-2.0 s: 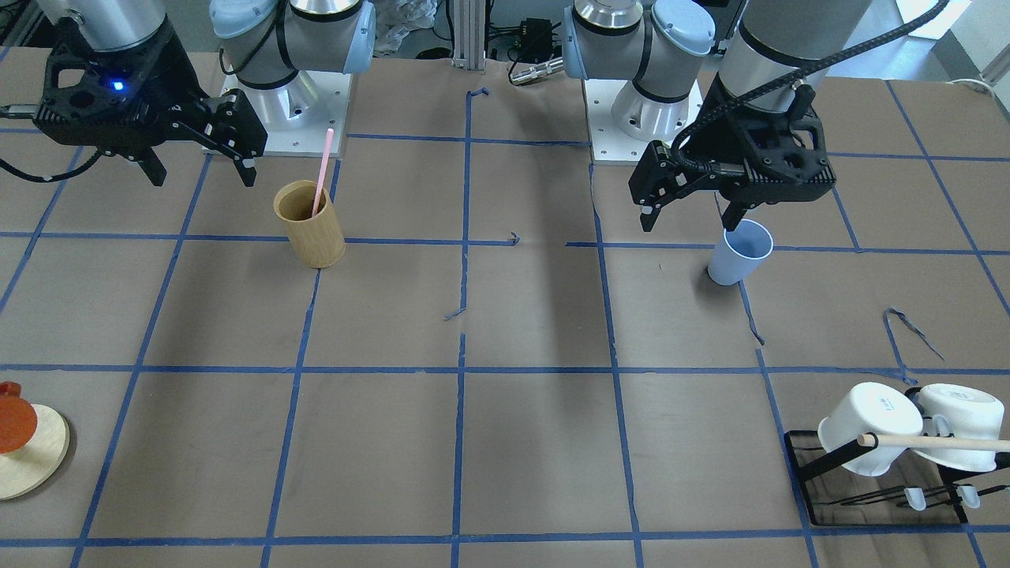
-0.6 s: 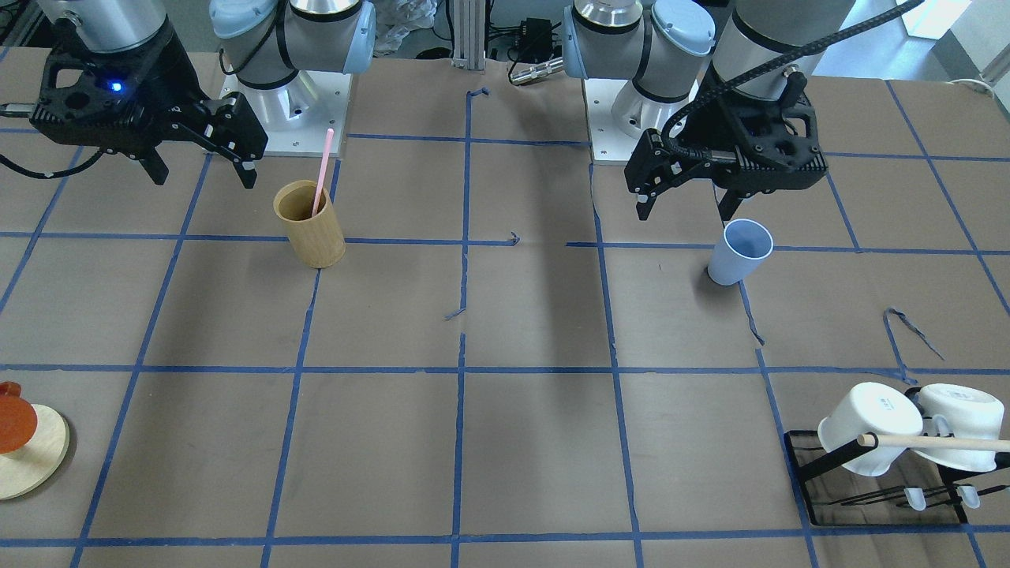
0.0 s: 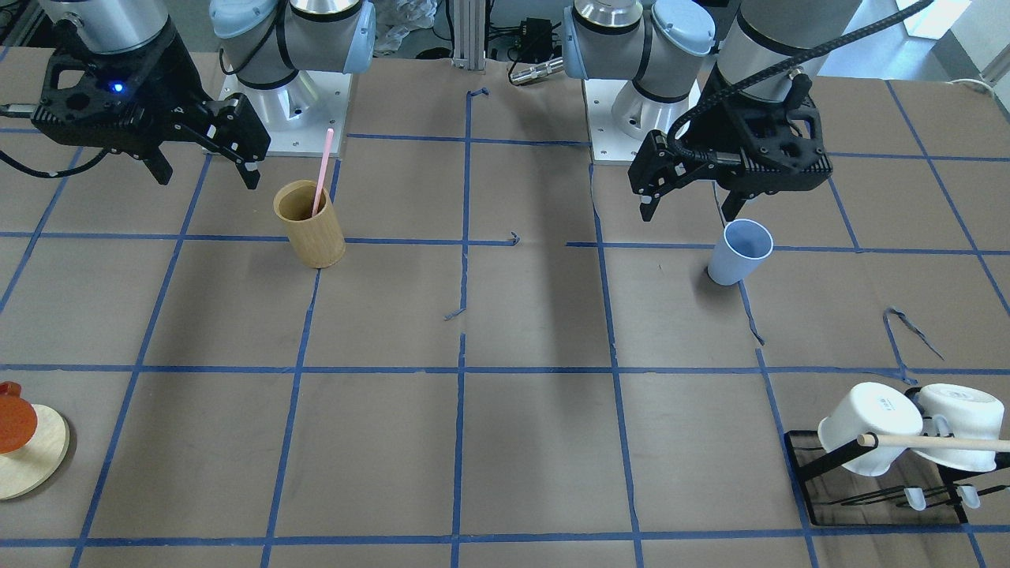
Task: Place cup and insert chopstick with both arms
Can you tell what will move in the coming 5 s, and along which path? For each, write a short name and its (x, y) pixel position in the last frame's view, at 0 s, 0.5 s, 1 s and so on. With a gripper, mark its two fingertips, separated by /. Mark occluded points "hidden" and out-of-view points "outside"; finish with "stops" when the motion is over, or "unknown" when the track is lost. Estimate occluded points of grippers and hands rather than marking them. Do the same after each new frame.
light blue cup: (739, 252) (739, 252) (739, 252) (739, 252) (739, 252) (739, 252) (729, 255) (699, 262) (616, 284) (534, 307) (460, 329)
robot's left gripper: (723, 215)/(648, 216) (779, 223)/(708, 216) (817, 226)/(760, 215) (806, 236)/(757, 227) (794, 248)/(746, 243) (780, 252)/(747, 247) (760, 255)/(757, 254) (727, 252)/(724, 252) (595, 230)/(592, 230) (524, 251)/(521, 251) (486, 321)/(483, 321)
robot's right gripper: (251, 185)/(172, 179) (250, 189)/(172, 183) (279, 196)/(211, 189) (310, 172)/(252, 158) (341, 182)/(291, 158) (345, 177)/(311, 153) (353, 169)/(324, 146) (353, 167)/(327, 144) (349, 166)/(326, 145) (347, 168)/(324, 145) (345, 160)/(326, 142)

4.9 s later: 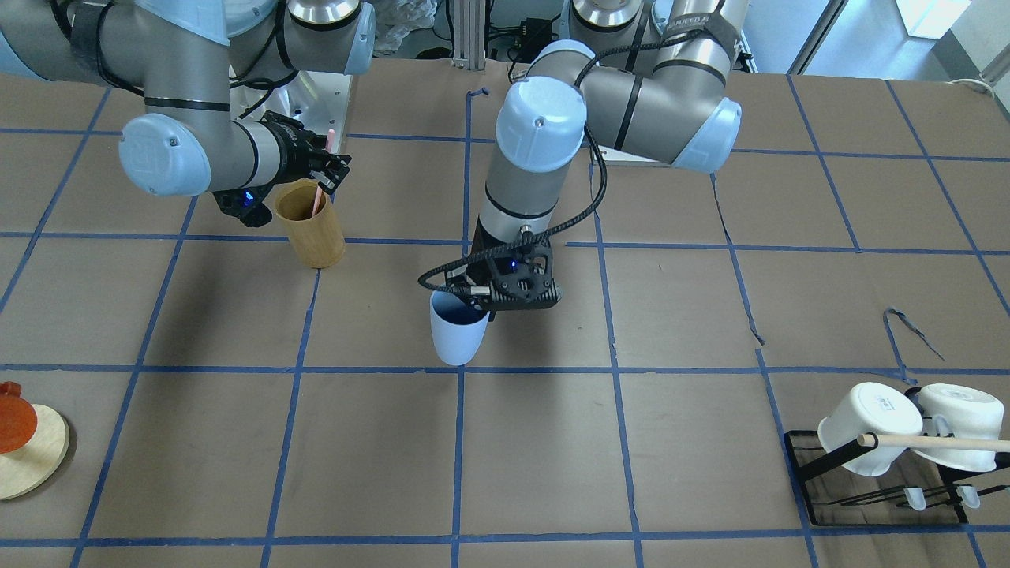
light blue cup: (459, 327) (462, 347) (465, 368) (468, 378) stops
pink chopstick: (319, 189) (314, 188) (309, 187) (304, 182) (299, 173) (330, 183) (371, 200) (413, 217) (438, 245) (453, 280) (468, 312)
tan bamboo holder: (311, 224) (305, 221) (299, 218) (291, 220) (283, 228) stops
robot's left gripper: (488, 314)/(485, 314) (489, 356)/(486, 356) (494, 365)/(490, 366) (496, 359)/(464, 362) (571, 345)/(503, 347) (693, 301)/(617, 292) (717, 264)/(638, 254) (724, 264)/(645, 251) stops
robot's right gripper: (345, 161)/(326, 142) (343, 158)/(328, 143) (335, 153)/(332, 150) (328, 142)/(324, 138) (326, 128)/(322, 124) (355, 123)/(352, 119) (408, 120)/(405, 117) (444, 177)/(442, 172) (458, 247)/(456, 242) (477, 266)/(475, 260) (479, 269)/(477, 263)

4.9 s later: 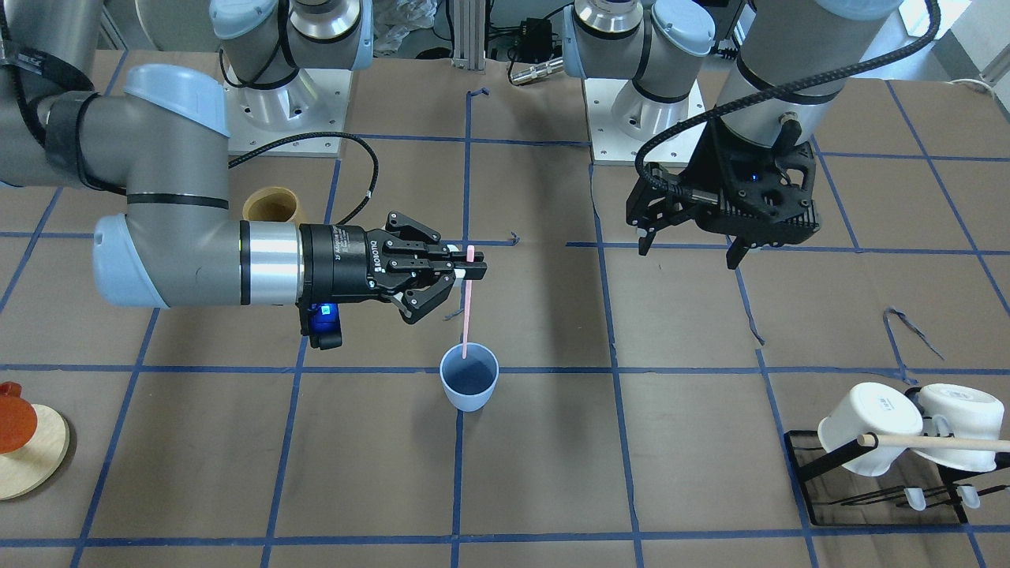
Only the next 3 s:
pink chopstick: (467, 311) (479, 328) (491, 344) stops
robot's right gripper: (478, 269)/(477, 263) (480, 288)/(469, 249) (465, 303)/(448, 248) (396, 293)/(372, 242) (301, 239)/(244, 207) (255, 201)/(182, 177) (261, 175)/(181, 167)

